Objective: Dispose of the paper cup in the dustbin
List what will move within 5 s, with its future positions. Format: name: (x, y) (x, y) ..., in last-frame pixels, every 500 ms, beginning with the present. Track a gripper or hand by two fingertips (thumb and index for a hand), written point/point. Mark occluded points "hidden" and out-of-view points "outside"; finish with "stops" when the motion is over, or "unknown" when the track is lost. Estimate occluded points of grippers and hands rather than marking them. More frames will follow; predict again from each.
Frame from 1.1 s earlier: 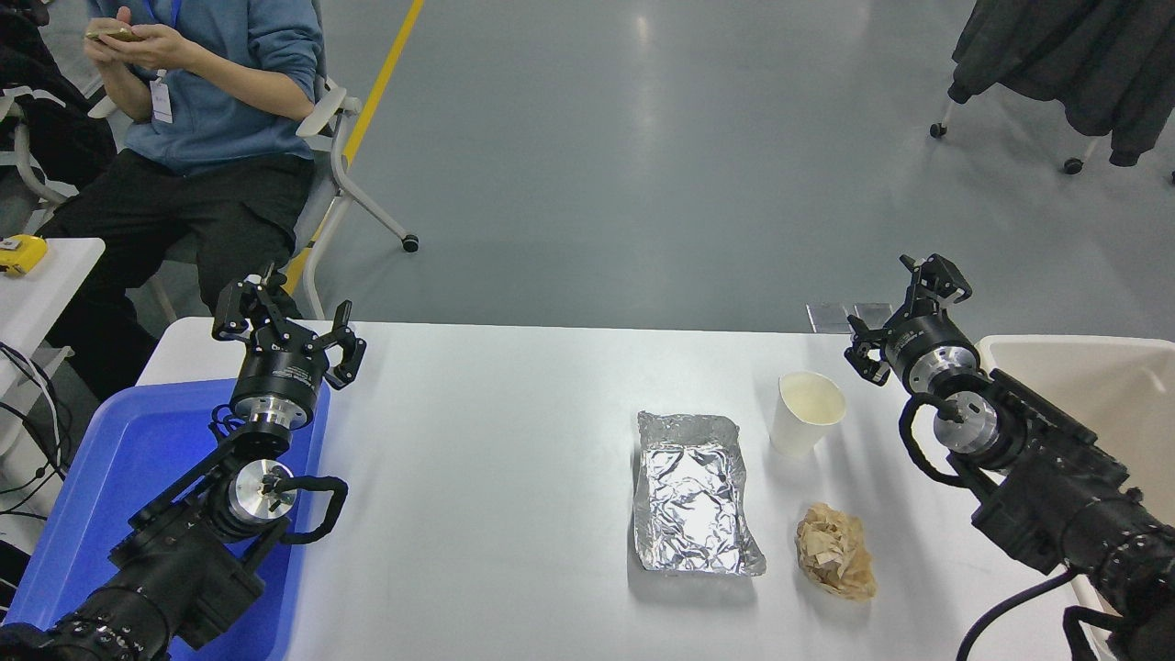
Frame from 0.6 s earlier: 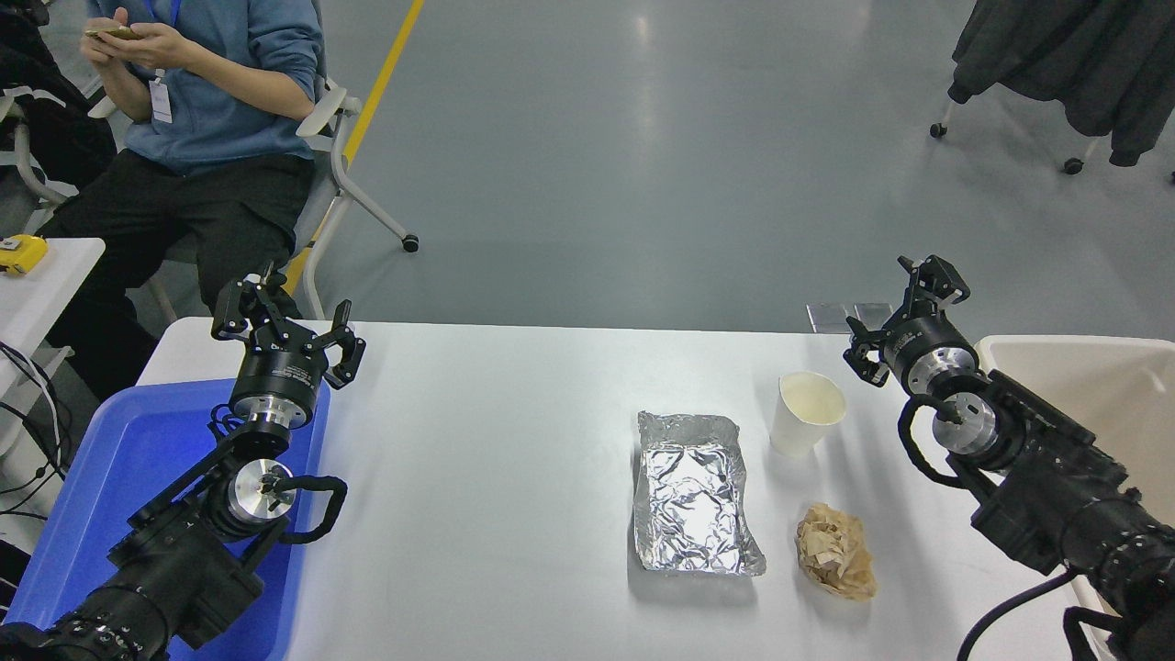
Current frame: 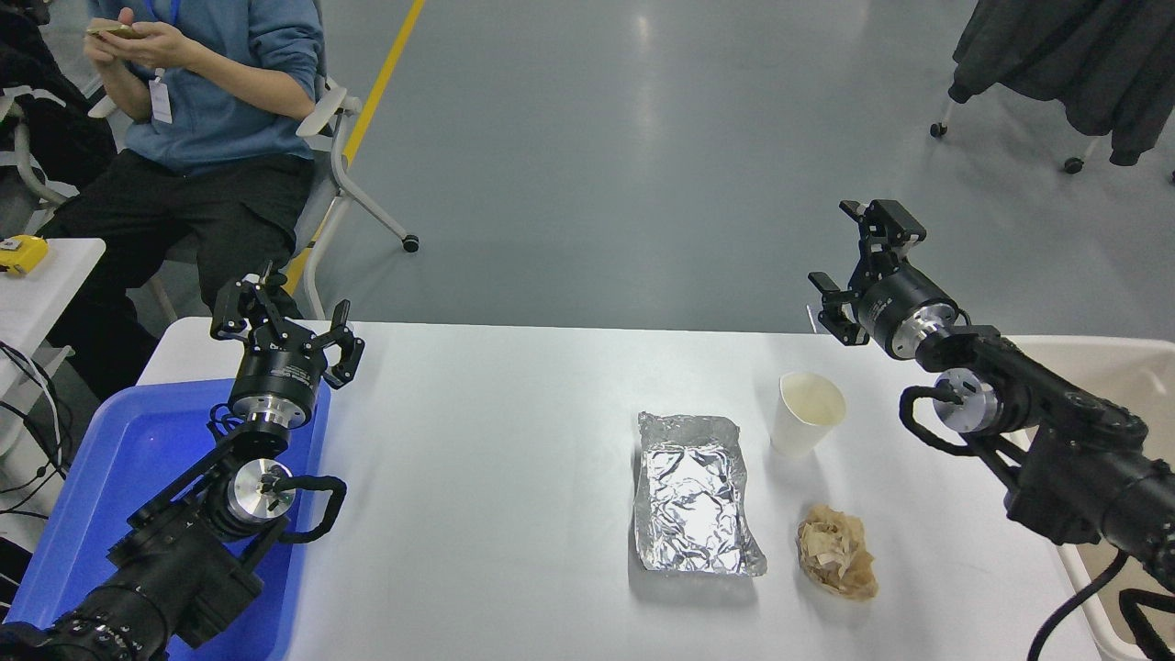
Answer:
white paper cup: (806, 413) (806, 413) (806, 413) (806, 413) (806, 412) (810, 412) (821, 404) (864, 342) (973, 233) hidden hidden
robot's right gripper: (845, 196)/(817, 262) (768, 255)/(803, 290) (786, 368)/(837, 356) (810, 387)/(859, 363) (793, 393)/(831, 372) (821, 403)/(828, 399) (832, 403)/(832, 403) (861, 347)/(861, 347) (1027, 226)/(1027, 226) outside outside

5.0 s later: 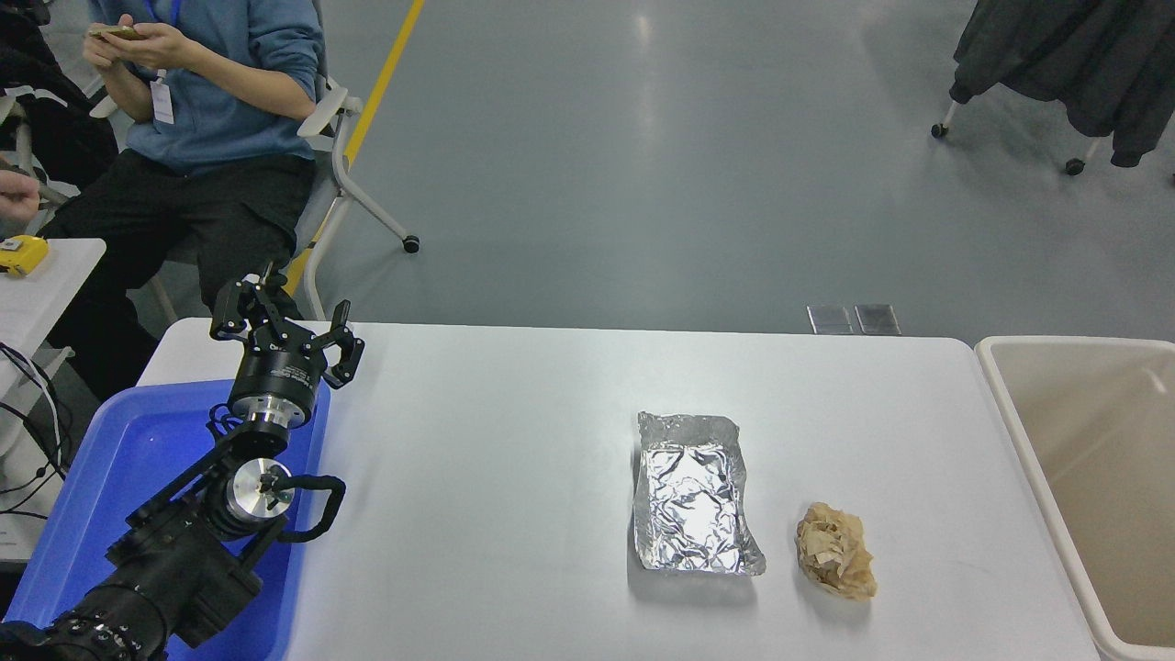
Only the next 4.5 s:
white paper cup: hidden hidden (1148, 419) (1087, 459) hidden hidden hidden hidden hidden hidden
left hand: (127, 17)/(92, 33) (125, 18)/(92, 33) (127, 18)/(92, 33) (127, 16)/(91, 32) (117, 15)/(87, 31) (108, 18)/(77, 31) (109, 22)/(62, 29) (122, 22)/(92, 28) stops
robot's right gripper: outside outside outside/(1139, 452) (1164, 429)/(1103, 482) outside/(1136, 383) (1045, 205)/(1007, 279) (885, 212)/(892, 278) (798, 195)/(802, 260) (817, 174)/(778, 243) (811, 194)/(761, 256)

